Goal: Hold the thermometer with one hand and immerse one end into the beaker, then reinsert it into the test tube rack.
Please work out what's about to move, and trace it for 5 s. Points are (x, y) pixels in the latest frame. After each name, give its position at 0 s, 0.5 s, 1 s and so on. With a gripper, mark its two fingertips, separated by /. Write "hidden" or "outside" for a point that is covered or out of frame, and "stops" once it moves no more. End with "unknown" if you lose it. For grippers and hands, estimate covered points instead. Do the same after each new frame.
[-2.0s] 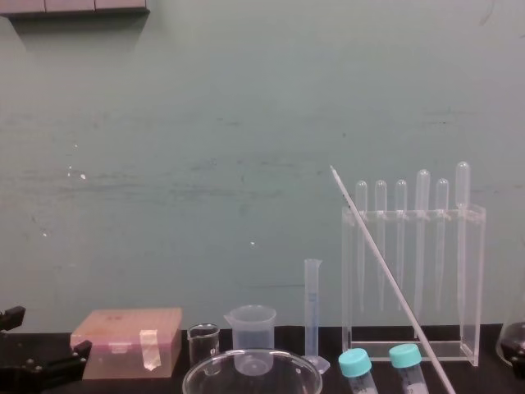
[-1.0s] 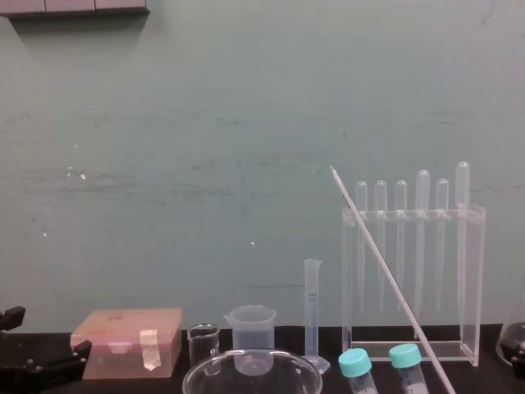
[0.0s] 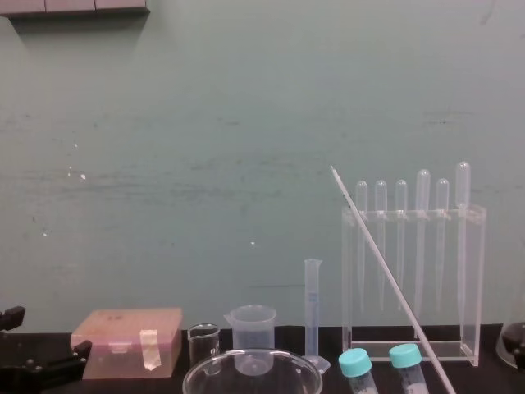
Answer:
glass thermometer: (403, 301) (403, 301) (403, 301) (403, 301) (403, 301) (403, 301) (401, 301) (403, 297) (460, 231) (477, 121) (331, 41)
right gripper: (517, 358)/(504, 341) (476, 236)/(523, 222) (392, 241)/(434, 223) (336, 254)/(378, 234) (329, 257)/(369, 238) (336, 253)/(362, 241) (346, 250)/(359, 243) (354, 241)/(359, 239) (421, 148)/(427, 146) (455, 22)/(462, 21) outside

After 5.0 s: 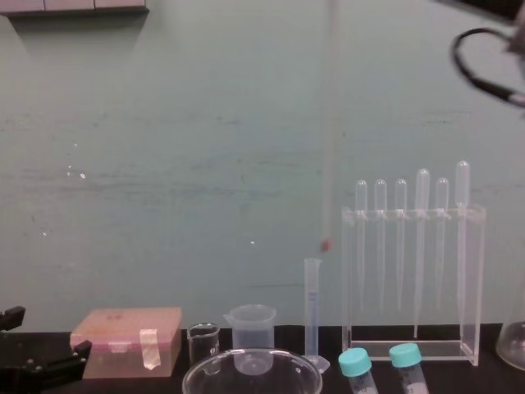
glass thermometer: (331, 41) (212, 156) (223, 246) (227, 273) (227, 270) (227, 272) (227, 274) stops
right gripper: outside (173, 43)/(180, 43) (185, 165)/(191, 164) (188, 193)/(195, 190) (189, 190)/(196, 188) (189, 193)/(196, 190) (189, 195)/(195, 193) (189, 198)/(195, 195) stops

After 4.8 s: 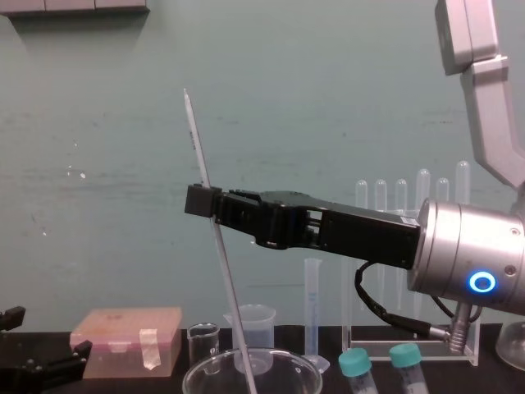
glass thermometer: (226, 276) (227, 277) (225, 277) (227, 277) (229, 277) (230, 277) (238, 215) (312, 90) (418, 79) (452, 175) (457, 236)
right gripper: (187, 199)/(194, 196) (187, 202)/(194, 199) (185, 202)/(192, 199) (187, 202)/(194, 199) (189, 201)/(196, 199) (190, 201)/(197, 199) (200, 131)/(207, 129) (216, 25)/(223, 25) outside (432, 120)/(439, 119) (423, 148)/(430, 148)

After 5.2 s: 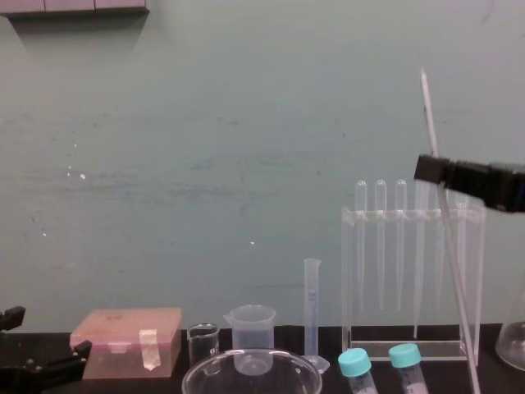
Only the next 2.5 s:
glass thermometer: (452, 250) (445, 286) (445, 289) (410, 301) stops
right gripper: (417, 167)/(423, 167) (405, 222)/(411, 219) (404, 225)/(410, 222) (394, 232)/(412, 224) (403, 236)/(437, 223) (472, 250)/(522, 228)

